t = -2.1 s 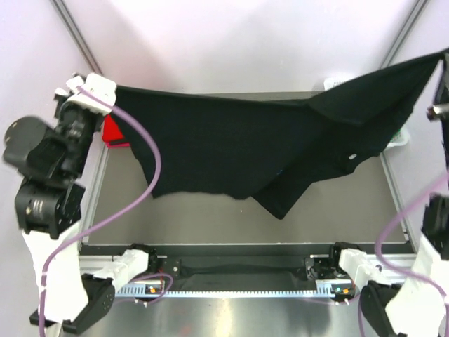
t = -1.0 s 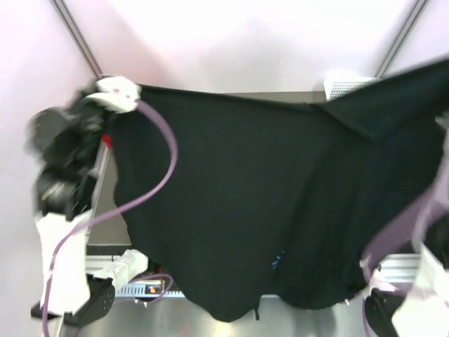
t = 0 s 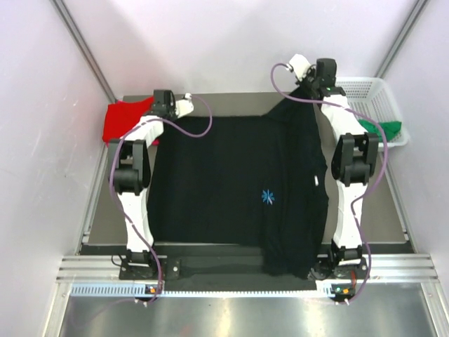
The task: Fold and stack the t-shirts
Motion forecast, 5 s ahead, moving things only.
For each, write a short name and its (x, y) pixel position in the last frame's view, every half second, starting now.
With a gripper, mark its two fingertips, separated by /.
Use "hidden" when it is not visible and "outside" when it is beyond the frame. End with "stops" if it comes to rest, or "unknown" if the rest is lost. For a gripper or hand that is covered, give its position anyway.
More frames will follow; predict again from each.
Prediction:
black t-shirt: (246, 183) (246, 171) (246, 171) (246, 173) (246, 179) stops
robot's left gripper: (158, 116)/(158, 116) (158, 101)/(158, 101) (158, 111)/(158, 111) (153, 106)/(153, 106) (152, 129)/(152, 129) (151, 142)/(151, 142) (152, 160)/(152, 160) (147, 138)/(152, 142) (170, 151)/(170, 151) (172, 162)/(172, 162) (172, 159)/(172, 159)
robot's right gripper: (307, 83)/(308, 82) (309, 72)/(310, 72) (308, 93)/(308, 93) (319, 90)/(320, 89) (322, 121)/(322, 121) (322, 135)/(323, 134) (319, 154)/(319, 154) (316, 154)/(317, 153) (312, 145)/(313, 145) (306, 121)/(310, 117) (300, 146)/(304, 141)

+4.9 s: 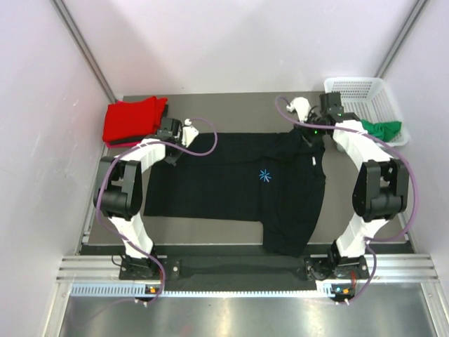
robot's right gripper: (301, 141)/(305, 136) (292, 160)/(295, 155) (291, 161)/(293, 156) (288, 164)/(291, 158) (290, 160)/(290, 160) (290, 158)/(293, 154) (288, 165)/(291, 159) (288, 164)/(291, 159) (291, 160)/(291, 160) (288, 154)/(288, 154) (283, 174)/(283, 174)

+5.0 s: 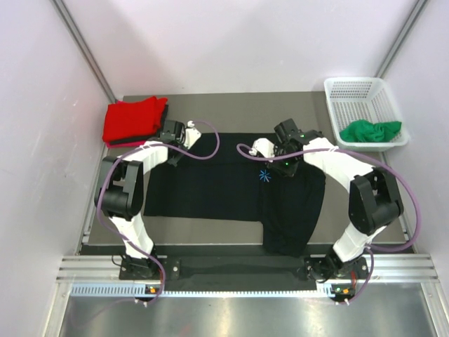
robot's right gripper: (283, 174)/(283, 174) (269, 160)/(271, 154) (299, 169)/(303, 163) (305, 169)/(309, 164) (305, 162)/(309, 157) (309, 157)/(310, 156) (309, 163)/(314, 158) (305, 161)/(310, 157) (305, 161)/(307, 159) (304, 161)/(304, 161) (309, 153)/(309, 153)

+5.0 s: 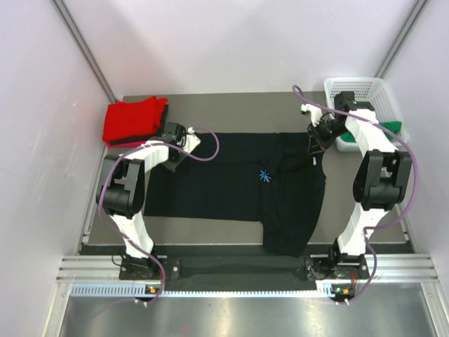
robot's left gripper: (170, 167)/(170, 167) (170, 164)/(170, 164) (171, 163)/(171, 163) (170, 161)/(170, 161) (169, 160)/(169, 160) (167, 162)/(167, 162) (167, 162)/(167, 162) (167, 163)/(167, 163) (168, 164)/(168, 164) (168, 163)/(168, 163) (171, 147)/(171, 147)
robot's right gripper: (309, 153)/(309, 153) (313, 159)/(313, 159) (313, 166)/(313, 166) (307, 159)/(310, 155) (283, 180)/(284, 177) (274, 182)/(276, 178) (268, 179)/(270, 174) (270, 172)/(270, 171) (275, 173)/(275, 172) (273, 177)/(276, 171) (305, 151)/(310, 147)

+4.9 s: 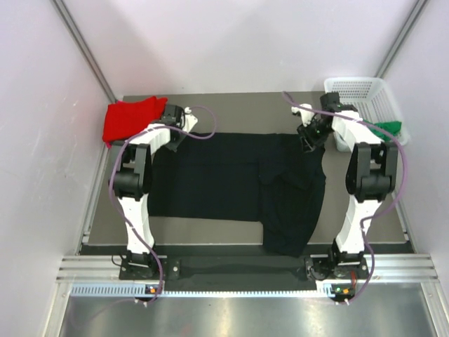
robot's left gripper: (171, 147)/(171, 147) (171, 146)/(171, 146) (171, 146)/(171, 146) (171, 146)/(171, 146) (172, 137)/(172, 137) (174, 125)/(178, 129) (170, 150)/(175, 154) (169, 167)/(174, 172) (174, 174)/(178, 179) (209, 164)/(213, 168) (257, 171)/(262, 169)
robot's right gripper: (303, 151)/(308, 147) (311, 144)/(319, 140) (312, 145)/(321, 140) (316, 141)/(316, 141) (319, 134)/(319, 133) (311, 142)/(326, 128) (306, 203)/(308, 180) (317, 232)/(311, 216) (309, 218)/(308, 204) (298, 179)/(303, 168) (306, 169)/(313, 158)

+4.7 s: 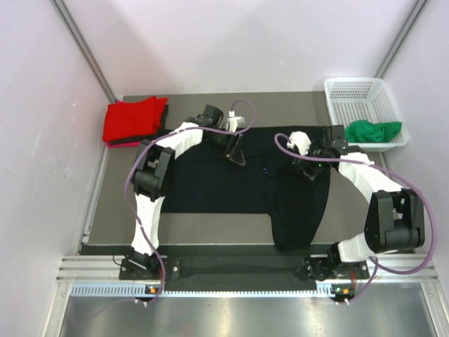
robot's left gripper: (238, 162)/(245, 164) (266, 175)/(271, 172) (274, 174)/(274, 174) (275, 171)/(275, 171) (268, 171)/(271, 168) (261, 172)/(264, 169) (261, 172)/(264, 169) (261, 172)/(264, 170) (251, 169)/(255, 167) (233, 162)/(238, 162) (178, 183)/(185, 186)
robot's right gripper: (300, 173)/(306, 162) (308, 173)/(316, 163) (310, 176)/(318, 166) (311, 178)/(318, 168) (311, 185)/(318, 174) (308, 188)/(316, 176) (308, 178)/(316, 167) (311, 175)/(315, 170) (316, 174)/(317, 172) (327, 178)/(333, 170) (327, 191)/(334, 184)

